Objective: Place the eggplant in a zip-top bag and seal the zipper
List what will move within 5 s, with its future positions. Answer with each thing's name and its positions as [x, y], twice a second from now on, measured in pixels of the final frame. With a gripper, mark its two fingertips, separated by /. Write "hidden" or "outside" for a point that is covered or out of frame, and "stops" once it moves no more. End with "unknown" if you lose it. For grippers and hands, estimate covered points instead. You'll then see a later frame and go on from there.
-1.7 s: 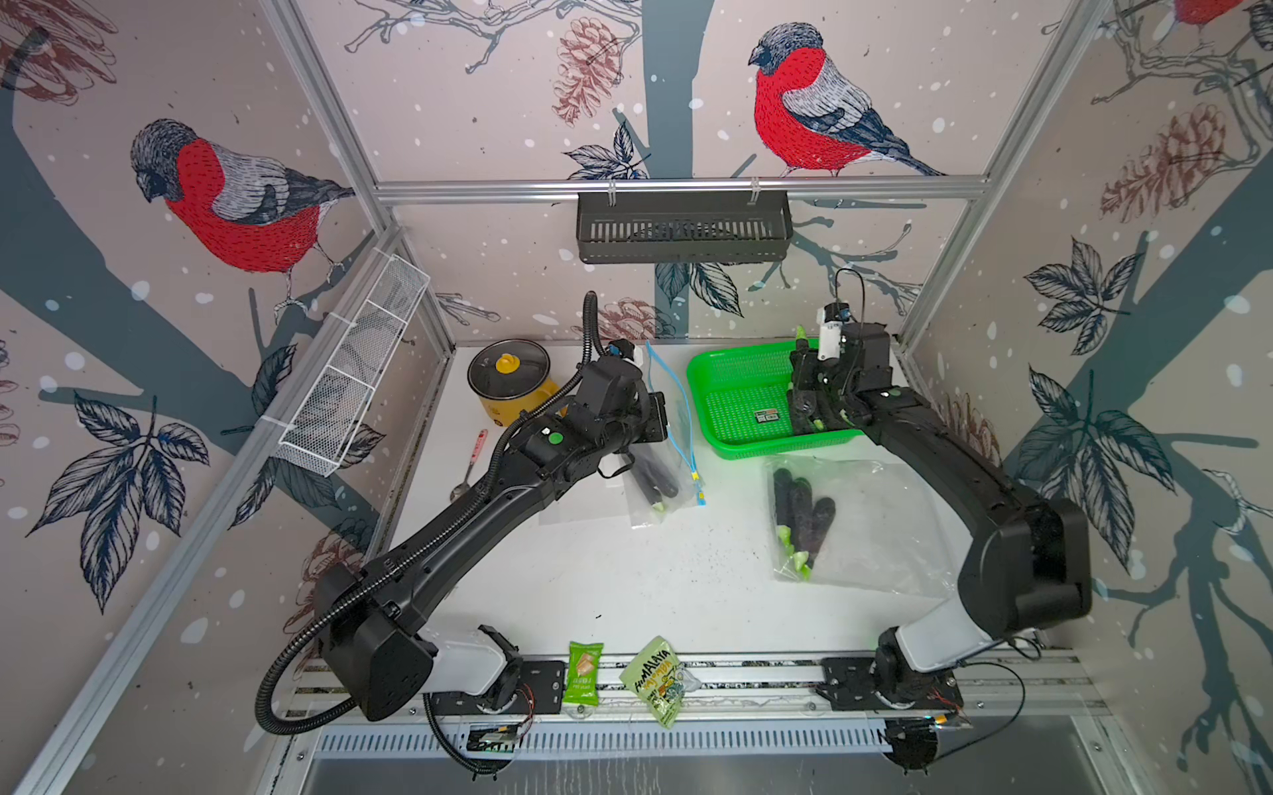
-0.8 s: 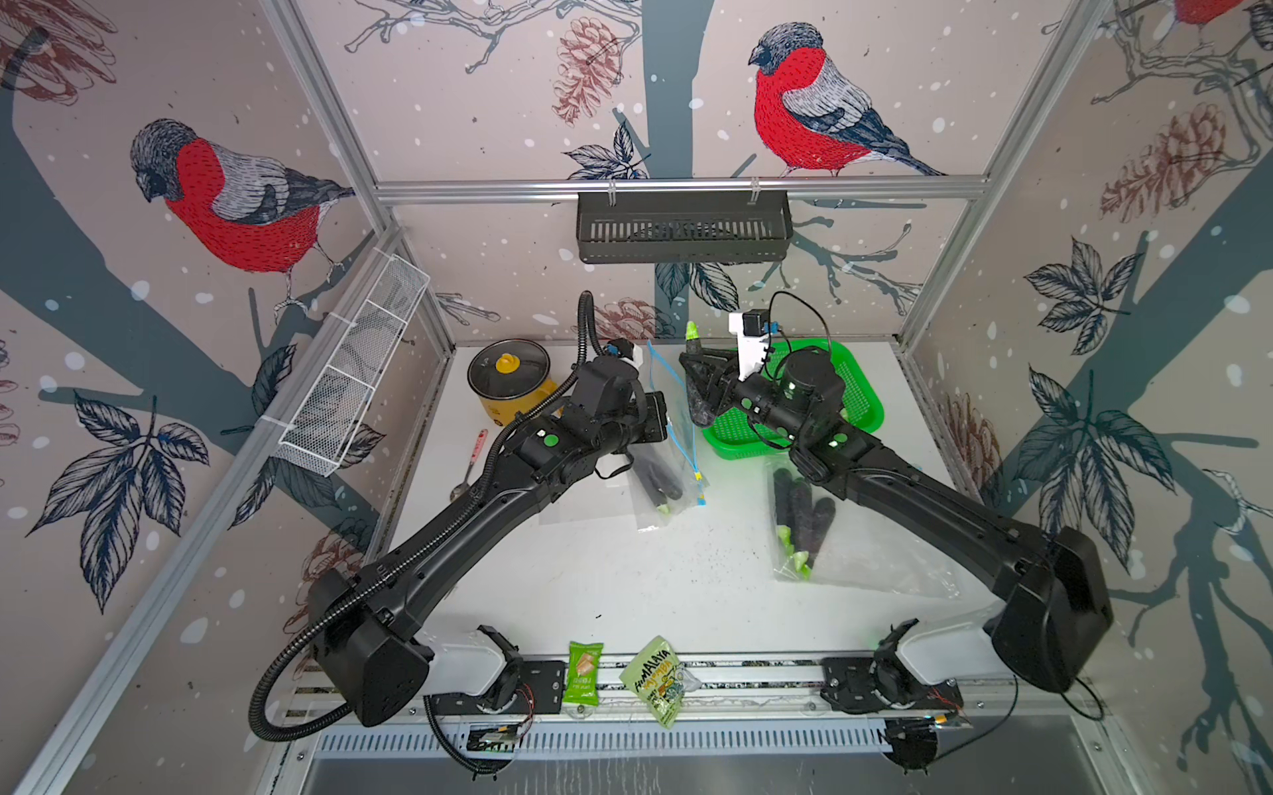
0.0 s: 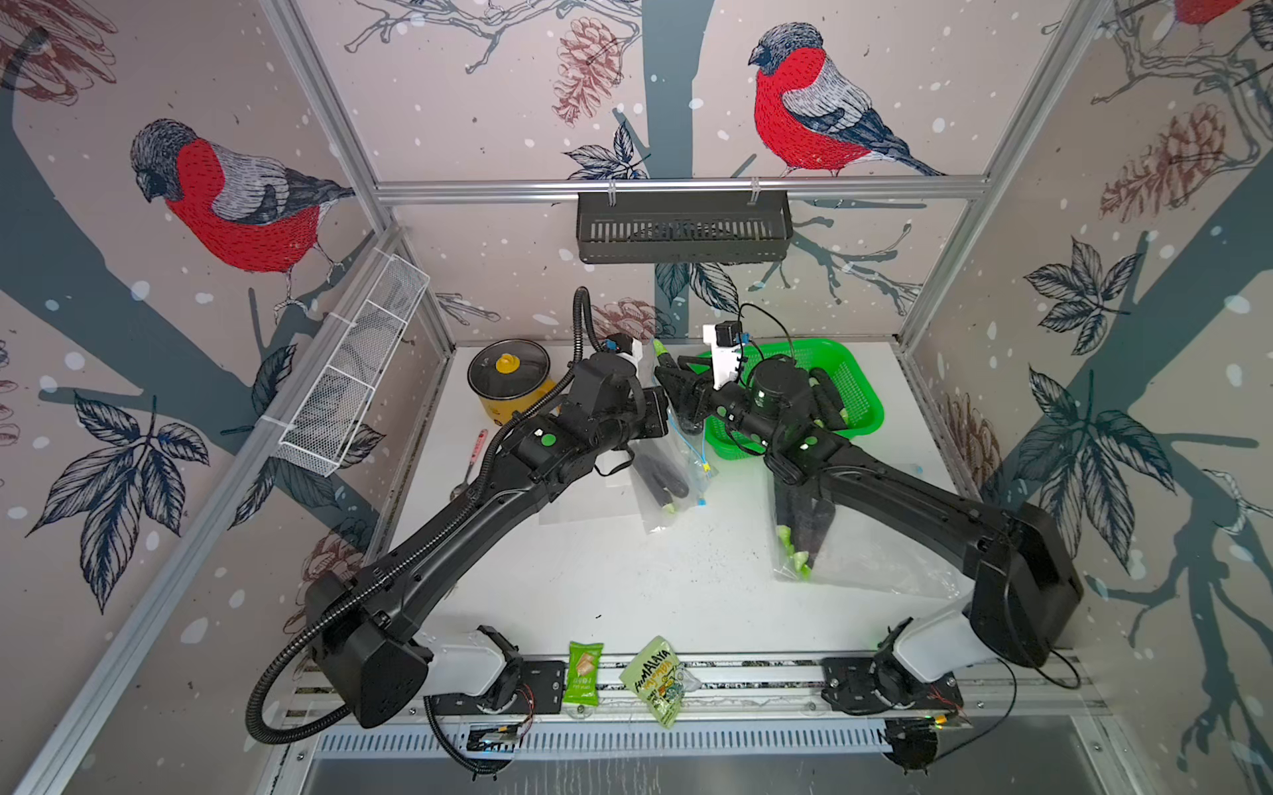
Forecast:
dark purple eggplant: [678, 384] [674, 373] [673, 369] [659, 417] [654, 454] [657, 447] [654, 453] [662, 450] [671, 462] [693, 460] [681, 484]
dark purple eggplant: [652, 479] [650, 474] [656, 468] [651, 469] [646, 466] [648, 458] [648, 467] [656, 464] [669, 477] [695, 476] [681, 500]
dark purple eggplant: [664, 469] [663, 465] [668, 461] [662, 462] [660, 460] [663, 455] [662, 465] [669, 462] [681, 479] [710, 477] [695, 502]
clear zip-top bag with blue zipper: [666, 441] [666, 428] [669, 420] [665, 419] [661, 416] [662, 410] [662, 416] [665, 417] [671, 433] [679, 445] [671, 461]
robot's left gripper: [665, 400]/[667, 400] [663, 381]/[665, 380] [666, 373]/[667, 373] [655, 371]/[657, 371] [655, 369]/[657, 369] [656, 368]/[657, 368] [656, 369]/[657, 368] [656, 368]/[657, 368] [650, 366]/[662, 362] [623, 336]/[665, 357] [696, 377]/[713, 419]
robot's right gripper: [658, 368]/[680, 358] [729, 361]/[748, 351] [724, 430]/[743, 404] [727, 446]/[750, 417] [715, 451]/[736, 423] [706, 435]/[724, 412] [703, 432]/[721, 410] [707, 427]/[721, 410] [722, 409]/[723, 407] [724, 410]/[724, 409] [706, 424]/[707, 422]

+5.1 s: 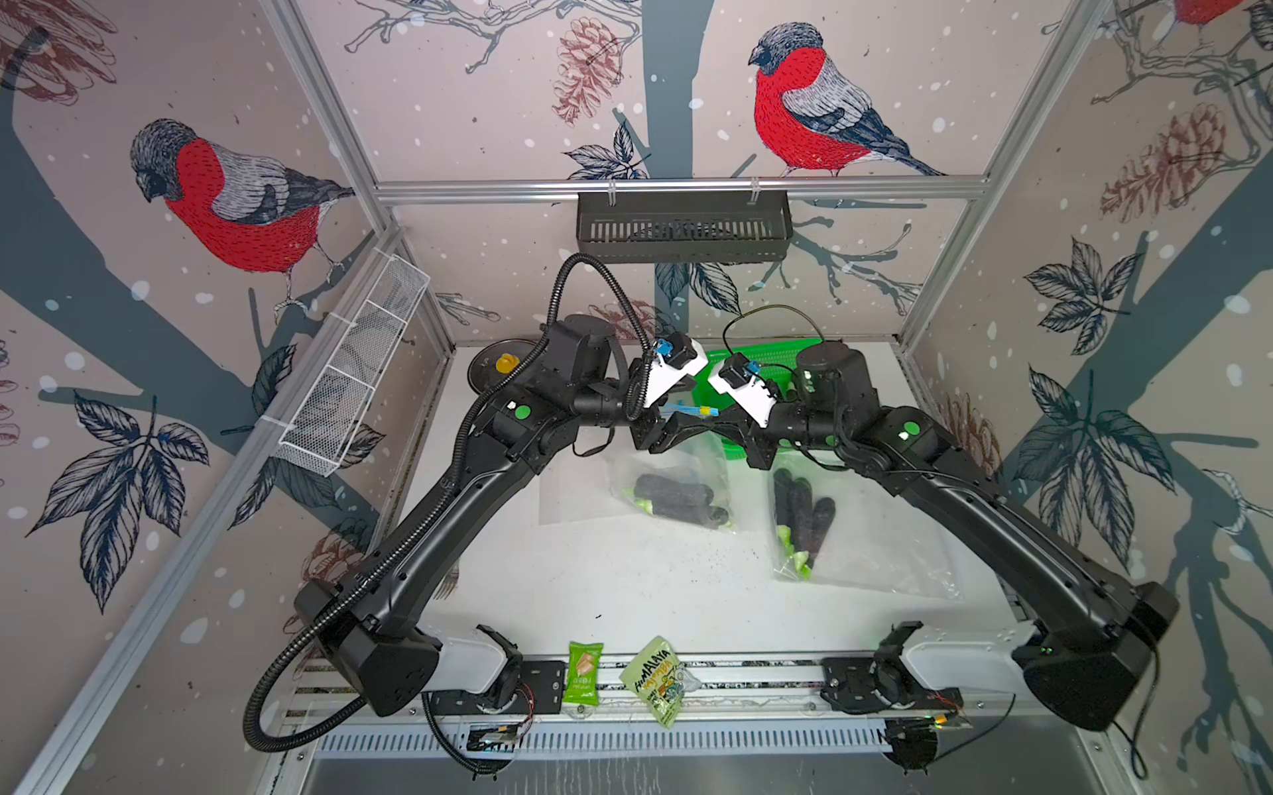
dark purple eggplant: [676, 491] [682, 481] [682, 491] [684, 483] [685, 486] [686, 489] [688, 485] [688, 487] [690, 487] [715, 479] [744, 469]
dark purple eggplant: [676, 507] [688, 497] [684, 509] [688, 499] [689, 502] [690, 505] [694, 501] [694, 503] [696, 503] [721, 494] [750, 483]
dark purple eggplant: [690, 509] [702, 495] [700, 511] [702, 499] [703, 502] [704, 505] [708, 498] [708, 499] [712, 501] [738, 492] [768, 481]
clear zip-top bag with blue zipper: [668, 465] [670, 459] [672, 465] [672, 463] [673, 465] [674, 467] [674, 465] [676, 465] [680, 465] [713, 454] [750, 442]
robot's left gripper: [698, 386]/[713, 425] [701, 398]/[712, 429] [706, 409]/[713, 428] [710, 411]/[716, 431] [714, 415]/[717, 425] [714, 413]/[719, 432] [717, 414]/[721, 430] [720, 418]/[722, 428] [721, 420]/[723, 426] [717, 415]/[718, 420] [693, 402]/[696, 406]
robot's right gripper: [706, 424]/[707, 423] [707, 426]/[708, 424] [710, 427]/[711, 425] [712, 426]/[713, 425] [713, 425]/[714, 424] [714, 427]/[714, 426] [717, 427]/[717, 425] [717, 427]/[718, 426] [719, 425]/[720, 424] [757, 412]/[758, 411] [825, 394]/[826, 394]

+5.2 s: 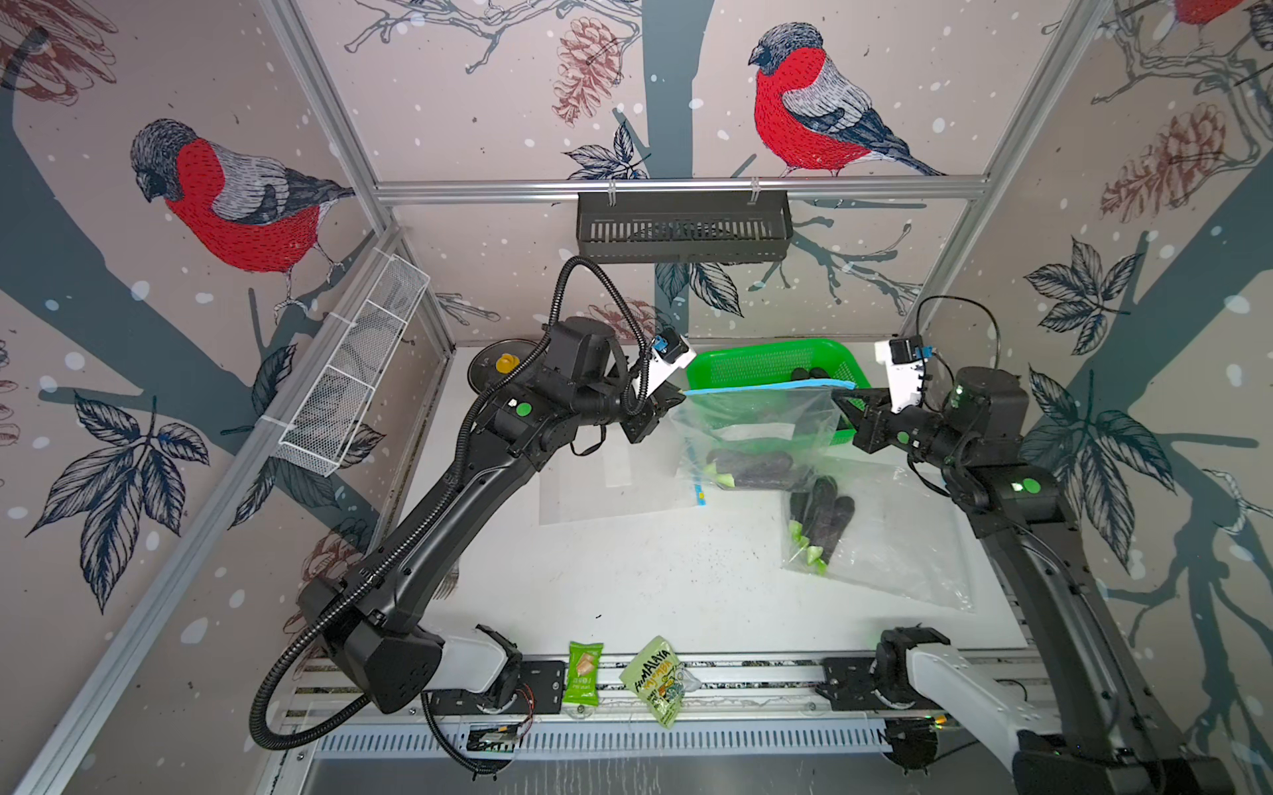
dark purple eggplant: [752, 465] [721, 462] [698, 459] [696, 463] [679, 496] [675, 543] stops
dark purple eggplant: [756, 479] [719, 476] [693, 474] [691, 477] [670, 510] [658, 556] stops
dark purple eggplant: [774, 477] [734, 478] [705, 479] [703, 482] [683, 516] [683, 560] [698, 558] stops
clear zip-top bag with blue zipper: [758, 437] [738, 436] [724, 435] [723, 442] [715, 475] [723, 523] [734, 543] stops
robot's left gripper: [679, 393]/[682, 397] [679, 369]/[682, 373] [689, 370]/[692, 375] [678, 360]/[695, 384] [599, 314]/[645, 344] [599, 324]/[646, 347] [612, 362]/[657, 378] [635, 395]/[678, 406] [647, 434]/[687, 436] [659, 449]/[694, 452] [667, 449]/[697, 452]
robot's right gripper: [835, 393]/[837, 393] [799, 388]/[820, 374] [735, 392]/[759, 363] [720, 404]/[721, 402] [703, 435]/[704, 434] [759, 495]/[760, 495] [781, 516]/[783, 516] [787, 495]/[812, 501] [812, 443]/[844, 453] stops

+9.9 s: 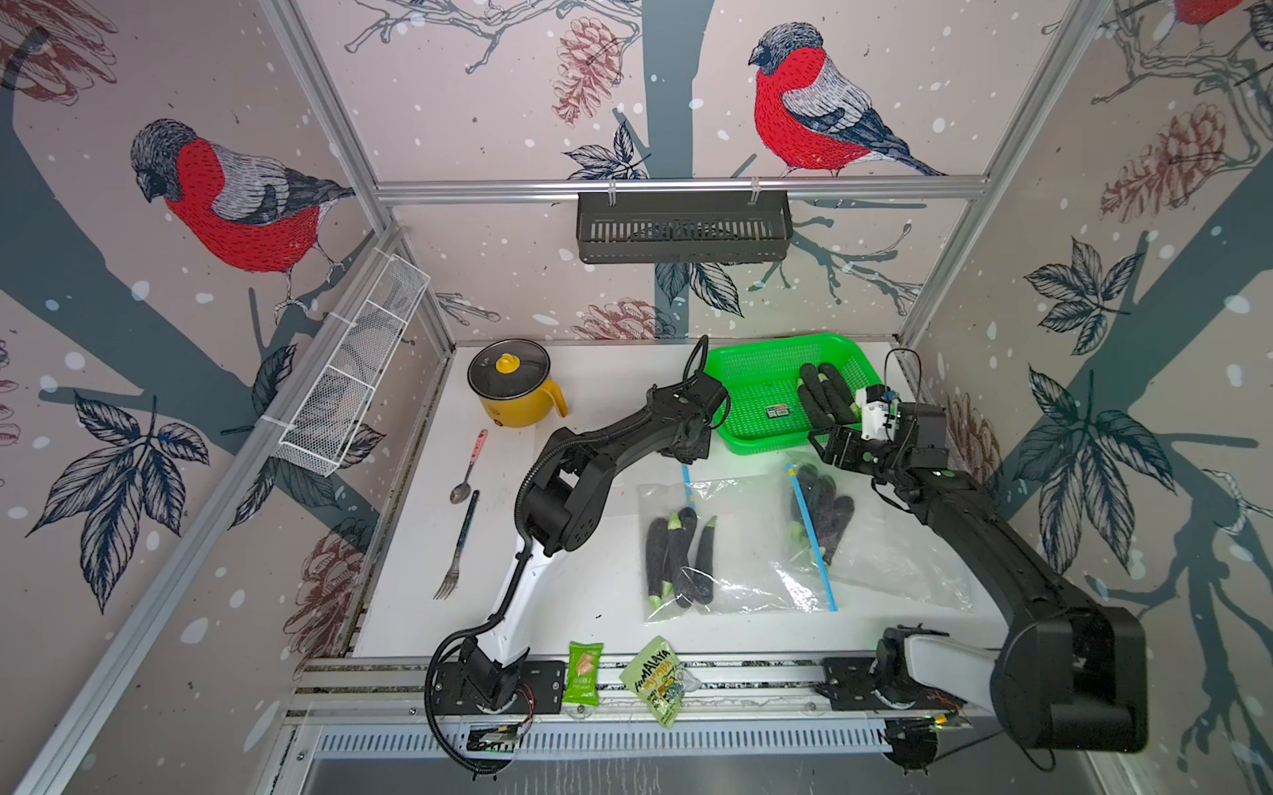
robot's right gripper: [810, 435]/[837, 442] [810, 436]/[836, 443] [809, 436]/[836, 443] [802, 436]/[829, 441] [755, 434]/[781, 434] [770, 438]/[796, 441] [778, 438]/[804, 441] [776, 435]/[802, 438] [748, 441]/[774, 440] stops

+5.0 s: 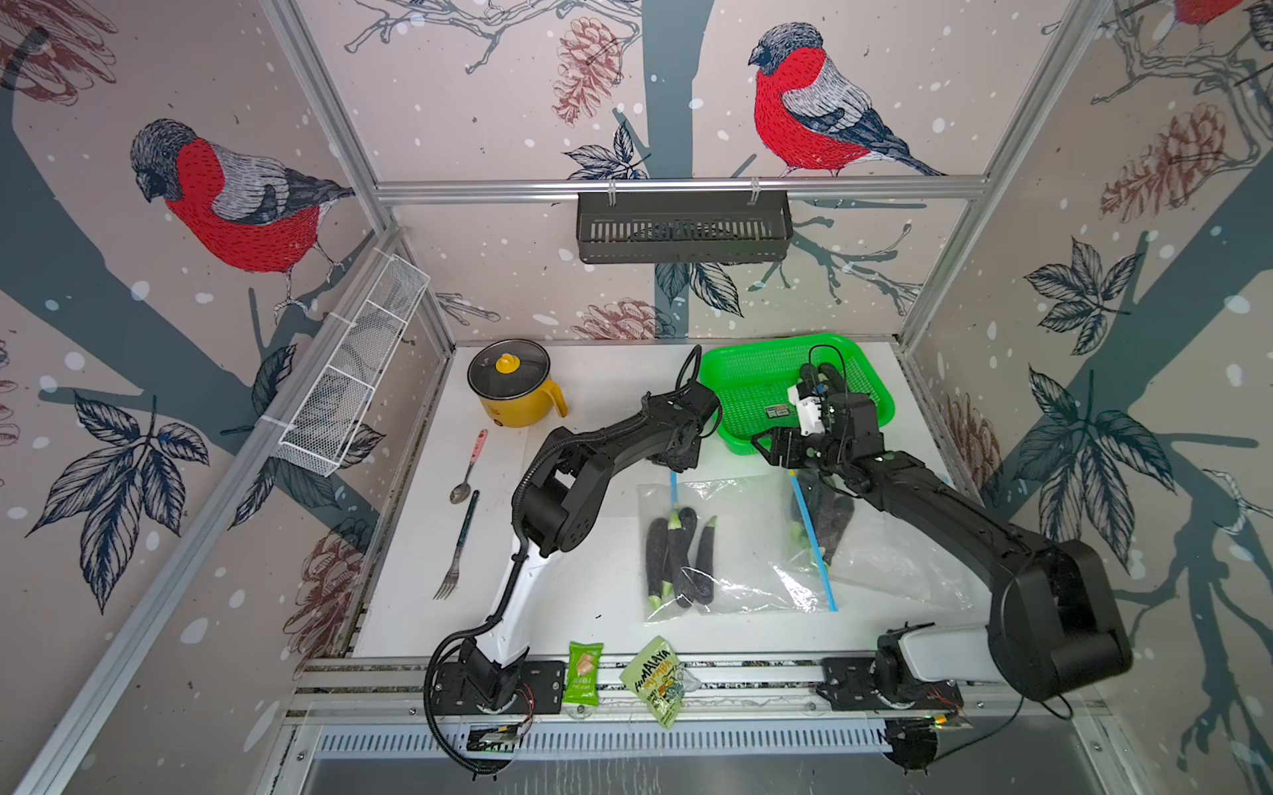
empty clear zip-top bag: [599, 463] [599, 463] [597, 463] [595, 464] [594, 464] [593, 465] [591, 465] [601, 463] [607, 449] [613, 440] [619, 431]
robot's left gripper: [665, 457]/[678, 460] [673, 457]/[675, 457] [672, 453]/[673, 454] [660, 458]/[675, 460] [656, 459]/[675, 464] [661, 463]/[667, 464] [662, 464]/[663, 464] [665, 445]/[666, 445] [662, 429]/[663, 429] [658, 419]/[659, 419] [654, 406]/[658, 406]
robot's right gripper: [753, 439]/[778, 440] [754, 440]/[779, 440] [745, 439]/[771, 439] [731, 447]/[756, 446] [744, 441]/[769, 441] [747, 442]/[772, 443] [744, 442]/[770, 442] [706, 444]/[731, 441] [667, 437]/[690, 433] [667, 430]/[673, 429] [672, 410]/[673, 410]

